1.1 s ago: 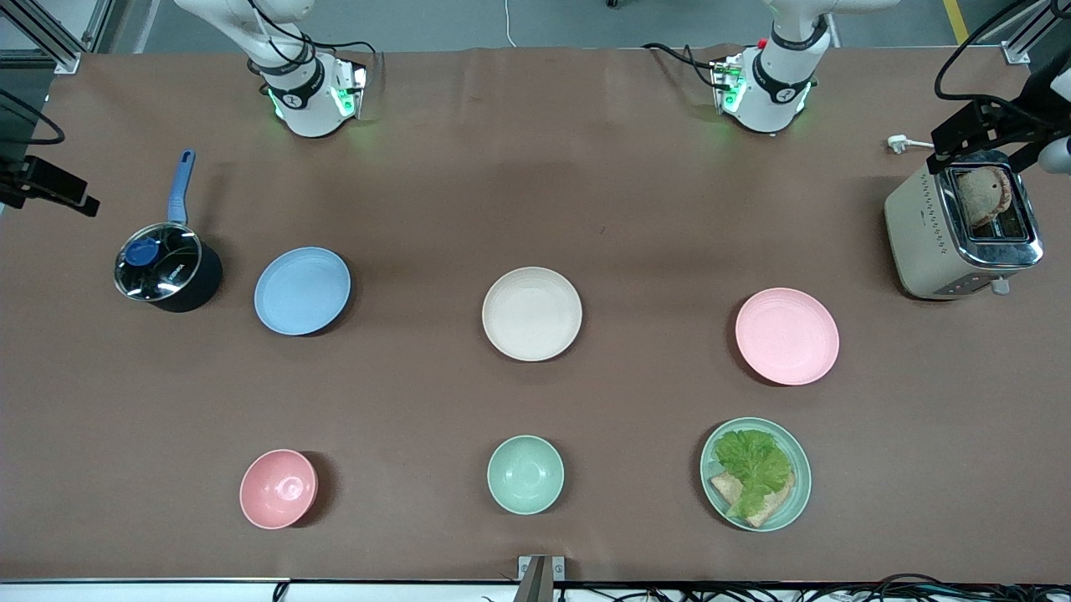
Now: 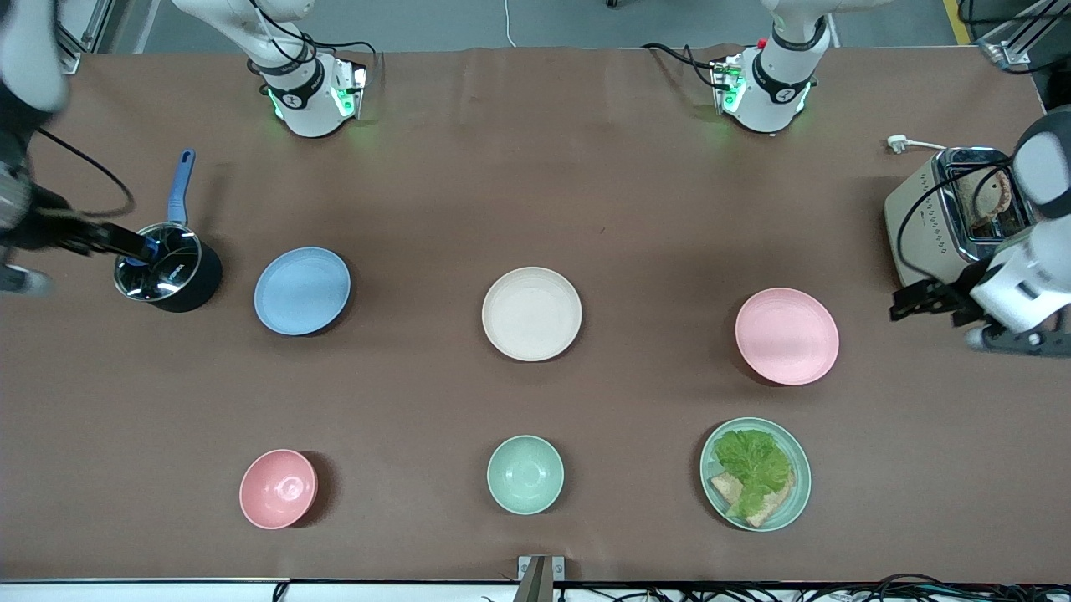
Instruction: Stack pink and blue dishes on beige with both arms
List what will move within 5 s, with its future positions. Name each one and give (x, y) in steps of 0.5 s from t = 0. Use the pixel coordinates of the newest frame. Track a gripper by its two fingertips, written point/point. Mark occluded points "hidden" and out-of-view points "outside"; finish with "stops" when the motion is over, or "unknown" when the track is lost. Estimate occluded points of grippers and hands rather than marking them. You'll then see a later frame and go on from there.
pink plate: (787, 336) (787, 336) (770, 334) (724, 330) (677, 325) (621, 319) (555, 312) (539, 310) stops
blue plate: (303, 291) (303, 291) (303, 291) (303, 291) (303, 291) (297, 293) (285, 297) (352, 309) (429, 308) (503, 309) (539, 308)
robot's left gripper: (897, 314)/(955, 319) (847, 338)/(890, 345) (832, 340)/(854, 346) (833, 345)/(835, 345) (790, 344)/(792, 344) (647, 309)/(649, 309) (595, 300)/(596, 300) (584, 299)/(586, 299) (580, 320)/(605, 317) (715, 354)/(771, 344) (862, 286)/(935, 281)
robot's right gripper: (90, 248)/(146, 256) (189, 290)/(236, 290) (211, 306)/(252, 297) (232, 313)/(268, 302) (250, 313)/(274, 304) (273, 300)/(276, 299) (243, 301)/(245, 300) (300, 308)/(303, 308) (386, 306)/(389, 306) (468, 302)/(471, 303) (496, 302)/(498, 303)

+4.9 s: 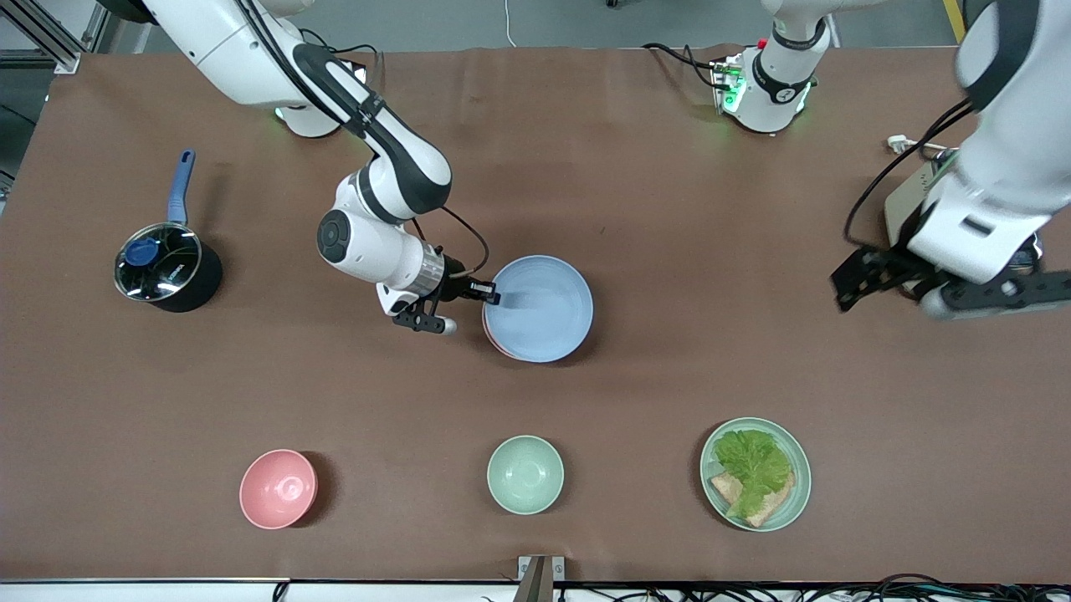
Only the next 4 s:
robot's left gripper: (844, 303)/(914, 296) (925, 215)/(1004, 212) (928, 202)/(1006, 199) (928, 203)/(1006, 199) (928, 203)/(1006, 199) (927, 203)/(1005, 199) (925, 204)/(1002, 200) (914, 203)/(989, 202) (909, 203)/(983, 203)
robot's right gripper: (495, 301)/(498, 301) (496, 301)/(498, 302) (492, 302)/(495, 302) (488, 303)/(491, 304) (481, 300)/(495, 302) (429, 311)/(467, 313) (261, 305)/(310, 311) (79, 232)/(140, 245) (20, 196)/(87, 211)

